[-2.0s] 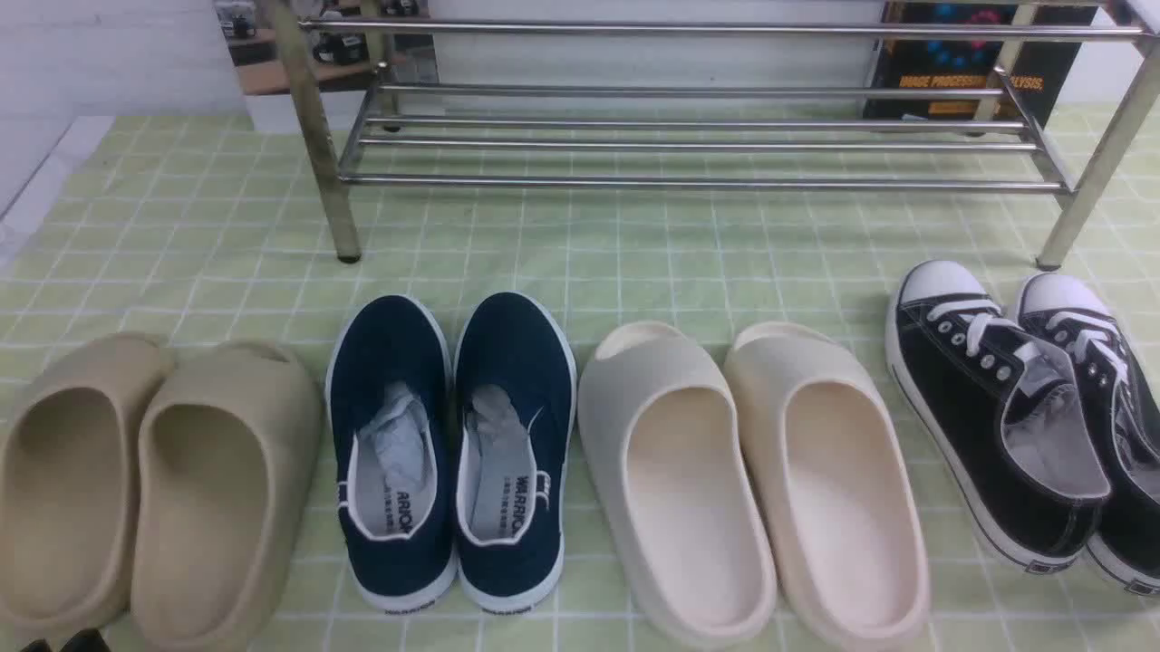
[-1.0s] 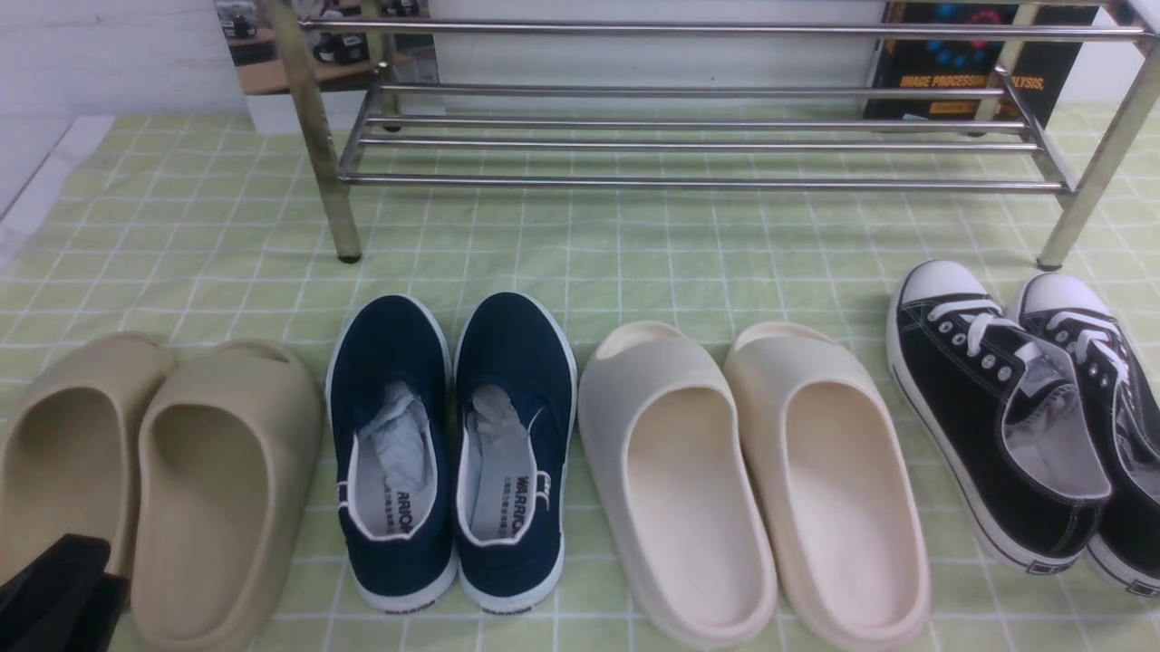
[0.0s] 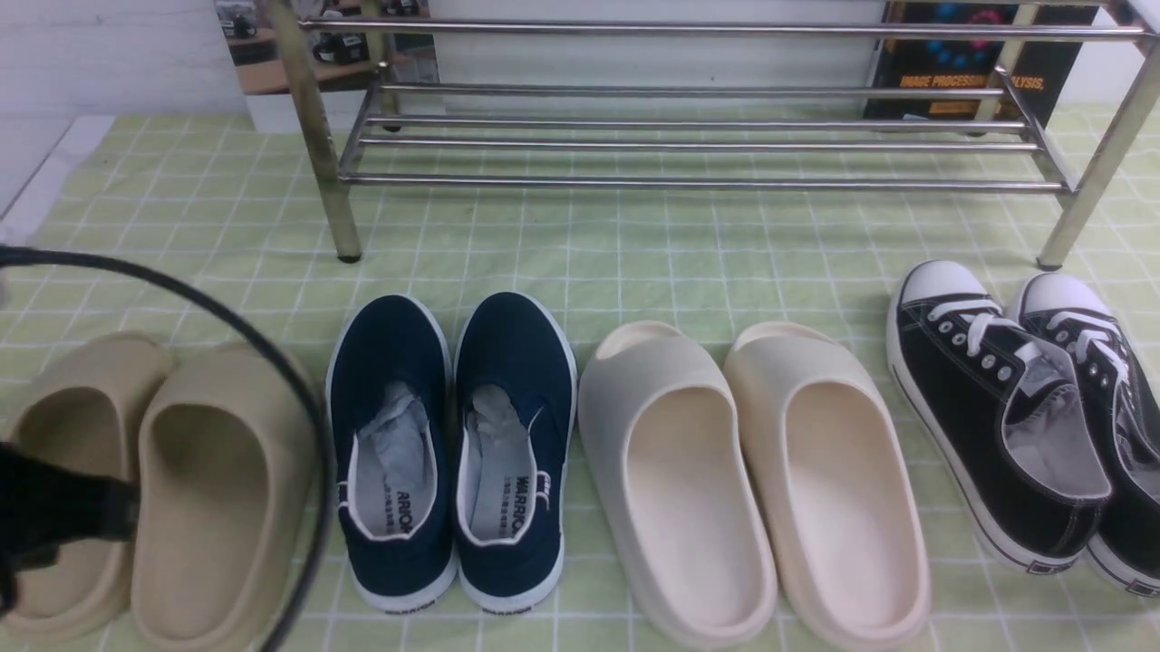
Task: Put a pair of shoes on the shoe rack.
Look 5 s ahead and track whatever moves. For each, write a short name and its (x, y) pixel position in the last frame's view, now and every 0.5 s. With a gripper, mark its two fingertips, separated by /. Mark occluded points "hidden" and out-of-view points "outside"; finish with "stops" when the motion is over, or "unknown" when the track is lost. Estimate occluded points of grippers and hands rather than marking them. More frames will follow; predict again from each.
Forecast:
navy canvas slip-on shoe: (393, 453) (393, 453) (391, 437) (388, 411) (452, 243) (455, 173) (486, 146) (486, 114) (485, 126) stops
robot's left gripper: (40, 534)/(40, 534) (300, 526)/(365, 521) (369, 523)/(406, 521) (339, 447)/(344, 446) (417, 283)/(421, 283) (435, 192)/(439, 192) (456, 154)/(459, 154) (459, 144)/(470, 141) (411, 103)/(452, 94) (471, 250)/(471, 250) (494, 184)/(494, 184)

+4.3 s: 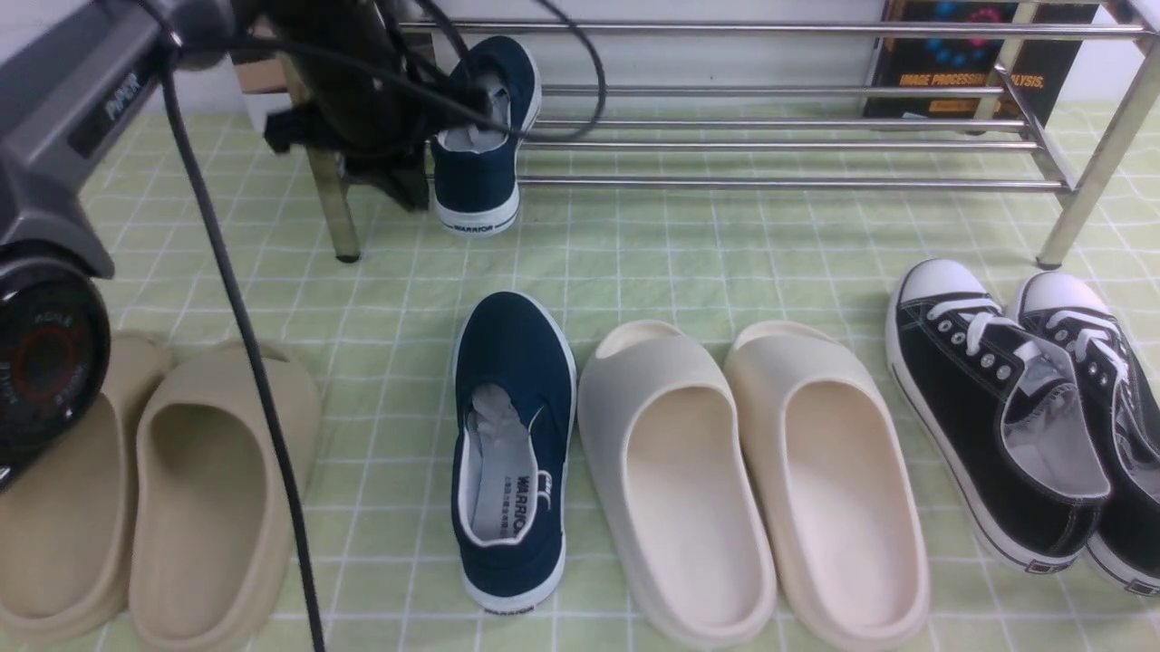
navy canvas slip-on shoe: (513, 451) (513, 451) (513, 451) (513, 451) (513, 451) (513, 451) (513, 451) (517, 393) (557, 267) (588, 165) (592, 131)
robot's left gripper: (439, 191)/(445, 190) (491, 207)/(491, 207) (486, 182)/(486, 182) (411, 28)/(411, 28) (355, 327)/(355, 327) (428, 486)/(467, 489) (466, 531)/(510, 531) (475, 452)/(477, 452) (542, 284)/(544, 284) (588, 193)/(590, 192) (608, 160)/(610, 159)

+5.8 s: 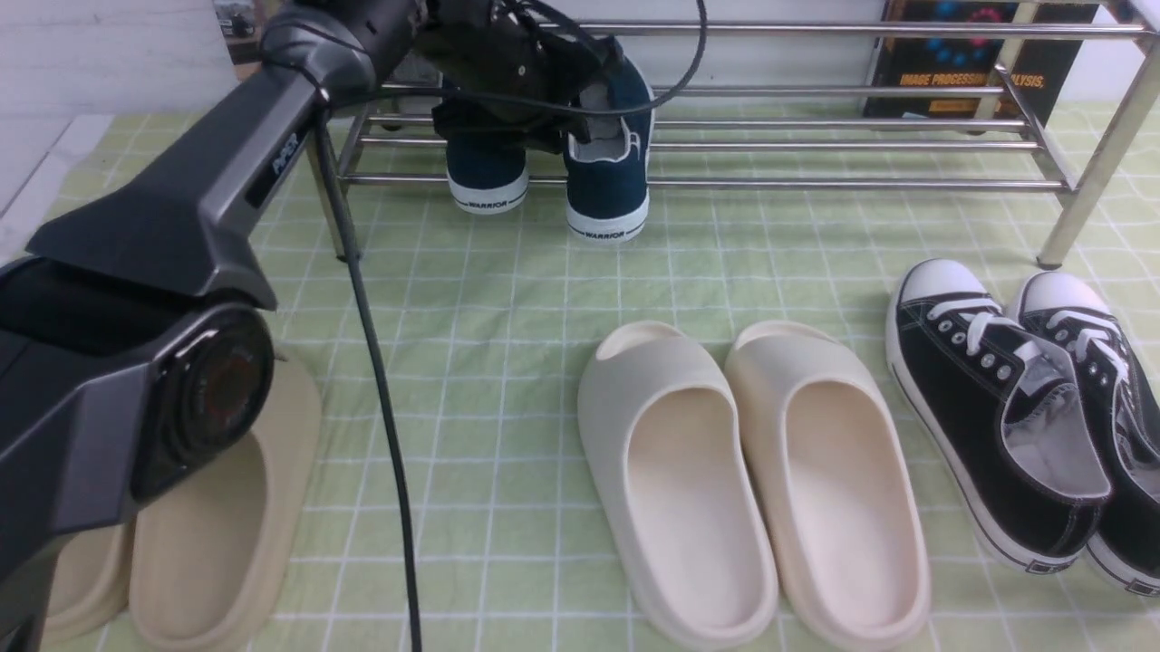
navy canvas slip-on shoe: (605, 136) (607, 138) (607, 134) (590, 105) stops
robot's left gripper: (586, 134)/(611, 123) (585, 126)/(588, 126) (655, 223)/(655, 223) (630, 167)/(630, 167) (568, 44)/(568, 44) outside outside outside outside (34, 605)/(34, 605) (80, 650)/(80, 650)

